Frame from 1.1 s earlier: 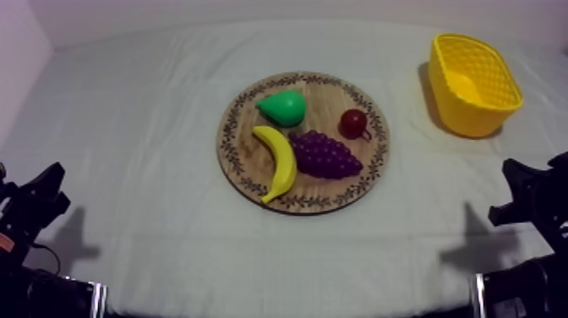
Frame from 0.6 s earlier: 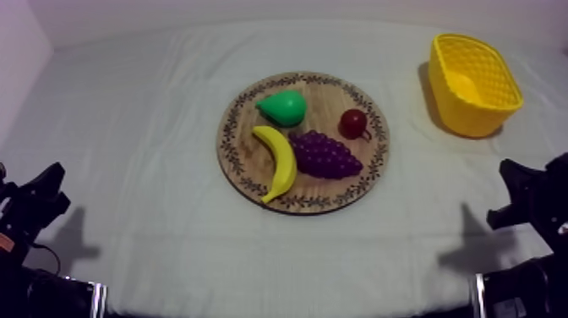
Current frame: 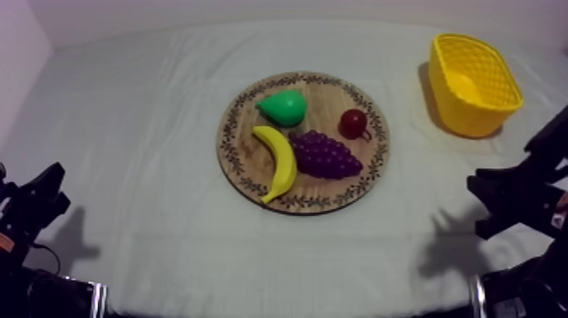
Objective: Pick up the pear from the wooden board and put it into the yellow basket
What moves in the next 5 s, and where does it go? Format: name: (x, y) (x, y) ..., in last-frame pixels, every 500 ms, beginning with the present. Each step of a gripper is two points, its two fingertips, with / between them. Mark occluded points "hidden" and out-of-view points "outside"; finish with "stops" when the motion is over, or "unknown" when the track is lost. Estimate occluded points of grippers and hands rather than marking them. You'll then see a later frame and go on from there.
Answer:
green pear: (283, 107) (283, 107) (283, 107) (283, 107) (283, 107) (283, 107) (284, 108) (286, 110) (281, 77) (327, 21) (425, 7)
robot's right gripper: (473, 176)/(483, 168) (453, 154)/(458, 150) (386, 51)/(387, 48) (288, 33)/(293, 24) (269, 74)/(294, 30) (266, 94)/(290, 52) (275, 119)/(295, 80) (278, 120)/(292, 89) (277, 97)/(294, 63) (306, 26)/(341, 3) outside

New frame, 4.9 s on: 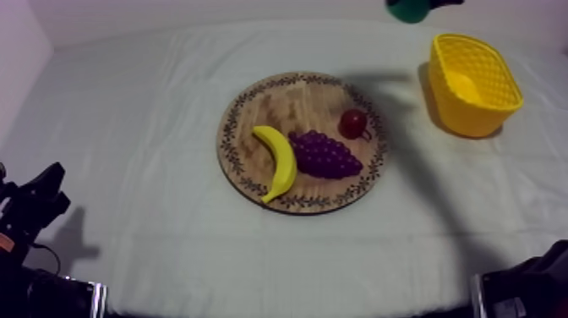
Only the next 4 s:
green pear: (408, 4) (490, 22) (473, 52) (456, 83) (455, 89) stops
robot's right gripper: outside (474, 19)/(505, 25) (466, 57)/(494, 60) (454, 66)/(494, 69) (471, 54)/(506, 56) (500, 31)/(523, 34) (540, 57)/(543, 58) (533, 133)/(534, 133) (520, 163)/(520, 163)

